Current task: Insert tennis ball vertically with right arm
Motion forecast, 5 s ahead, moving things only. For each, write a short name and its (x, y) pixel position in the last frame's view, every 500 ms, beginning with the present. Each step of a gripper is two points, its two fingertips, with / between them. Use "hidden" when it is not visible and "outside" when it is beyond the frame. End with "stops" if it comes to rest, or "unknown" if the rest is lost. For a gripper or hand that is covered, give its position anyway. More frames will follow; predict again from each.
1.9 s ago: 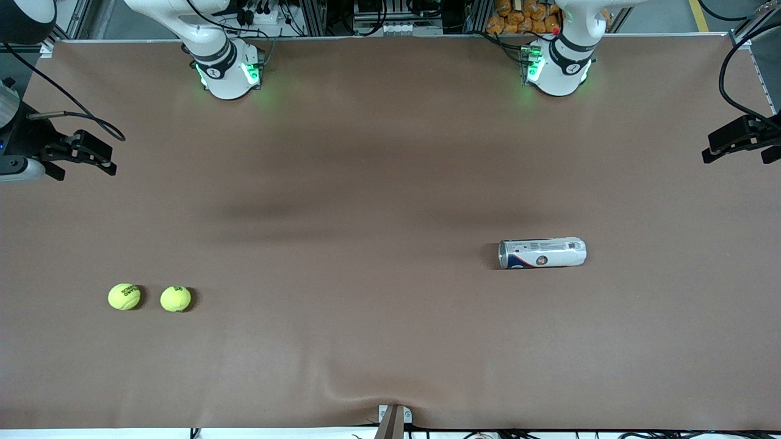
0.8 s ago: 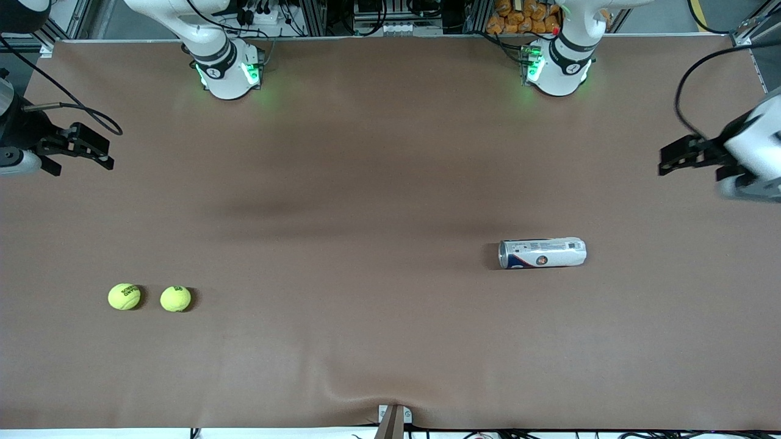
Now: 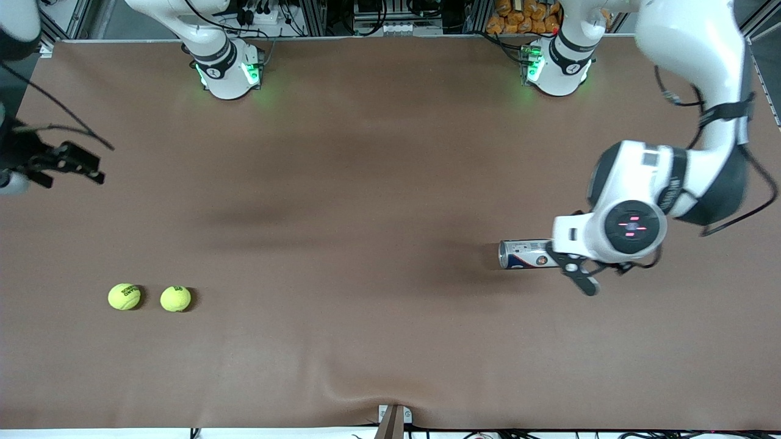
tennis ball can: (542, 254) (542, 254) (542, 254) (542, 254) (542, 254) (541, 254) (539, 253) (537, 253) (540, 256) (517, 245) (463, 251)
robot's left gripper: (579, 230)/(610, 260) (540, 232)/(559, 264) (532, 236)/(549, 267) (522, 239)/(537, 268) (520, 241)/(535, 270) (518, 242)/(533, 270) (519, 246)/(529, 267) (516, 249)/(525, 269) (517, 251)/(526, 270) (492, 240)/(505, 259) (459, 256)/(476, 274)
robot's right gripper: (55, 184)/(103, 180) (38, 237)/(81, 239) (61, 270)/(100, 271) (84, 286)/(120, 286) (96, 294)/(130, 294) (106, 292)/(138, 292) (108, 296)/(140, 297) (110, 297)/(141, 300) (112, 298)/(140, 300) (117, 297)/(139, 298) (95, 296)/(120, 293)

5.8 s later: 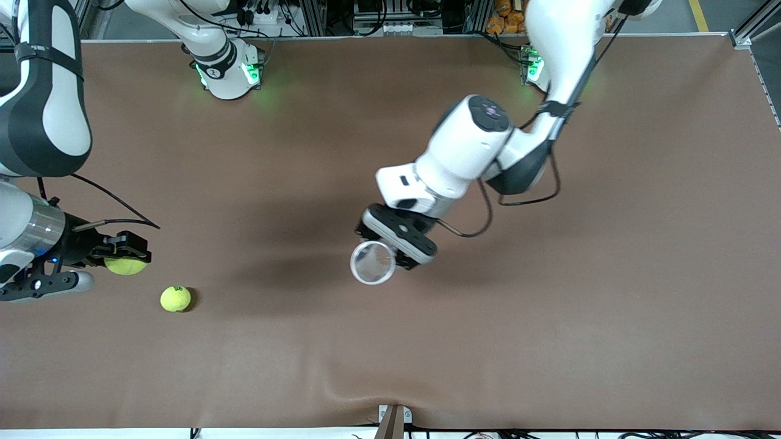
tennis ball can: (378, 260) (348, 267) stops
yellow tennis ball: (126, 260) (122, 260) (122, 260) (145, 259) (216, 262) (287, 266) (331, 270) (341, 273) (346, 275) (348, 270) (349, 266)
robot's left gripper: (365, 256)/(385, 271) (334, 266)/(352, 278) (333, 268)/(350, 280) (336, 271)/(354, 284) stops
robot's right gripper: (119, 264)/(149, 258) (116, 264)/(146, 258) (116, 264)/(146, 259) (137, 261)/(166, 258) (225, 253)/(253, 257) (291, 260)/(317, 267) (326, 271)/(351, 278) (333, 272)/(357, 279) (336, 273)/(361, 281) (330, 271)/(364, 281) (313, 275)/(347, 287)

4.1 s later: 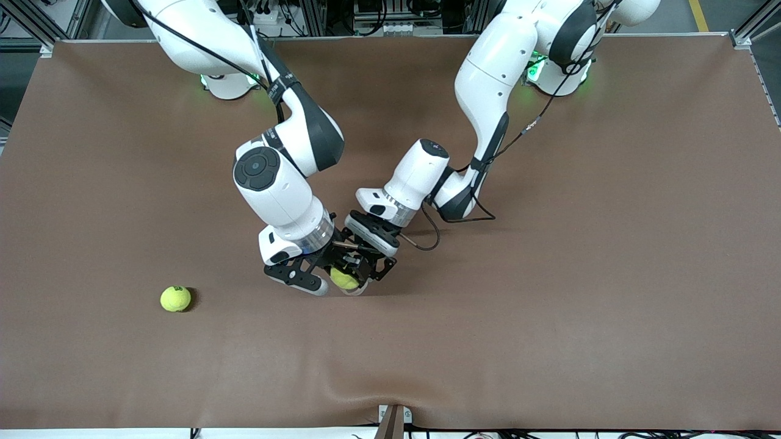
robot's right gripper: (335, 272)/(362, 281) (329, 271)/(363, 282) (307, 276)/(342, 288) (283, 276)/(320, 284) (307, 262)/(345, 269) (273, 279)/(311, 286) (175, 307)/(214, 307) (141, 318)/(178, 314) (152, 310)/(185, 306) (157, 303)/(189, 300) (164, 302)/(193, 299)

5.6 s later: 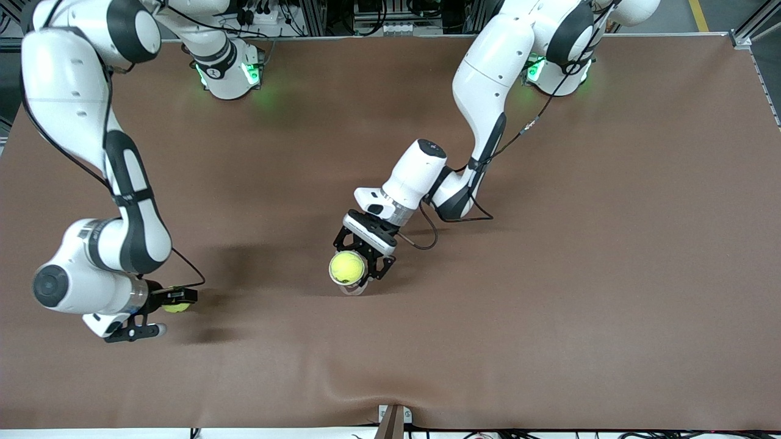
yellow tennis ball: (176, 299) (229, 279) (282, 258) (324, 247) (333, 261) (340, 268) (344, 270) stops
robot's right gripper: (171, 302)/(193, 299) (174, 295)/(199, 291) (260, 261)/(285, 265) (318, 244)/(343, 252) (323, 262)/(347, 270) (331, 264)/(355, 272) (333, 266)/(361, 275) (327, 266)/(362, 278) (311, 270)/(344, 281) (310, 274)/(327, 279) (240, 290)/(249, 290)

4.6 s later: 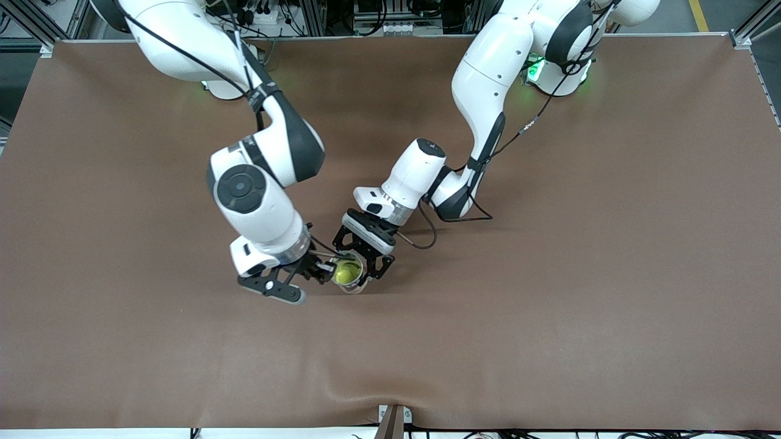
robot's left gripper: (334, 267)/(358, 285) (333, 263)/(362, 285) (327, 263)/(356, 286) (314, 256)/(345, 281) (316, 252)/(350, 278) (383, 223)/(426, 245) (521, 236)/(571, 244) (640, 232)/(689, 230) (677, 189)/(728, 187) (681, 187)/(732, 186) (686, 189)/(736, 188)
robot's right gripper: (308, 276)/(323, 280) (230, 291)/(239, 291) (121, 285)/(136, 282) (67, 259)/(114, 250) (67, 253)/(116, 244) (77, 253)/(123, 243) (116, 215)/(162, 209) (129, 152)/(175, 146) (79, 166)/(127, 165) (40, 167)/(86, 172) (21, 178)/(73, 177)

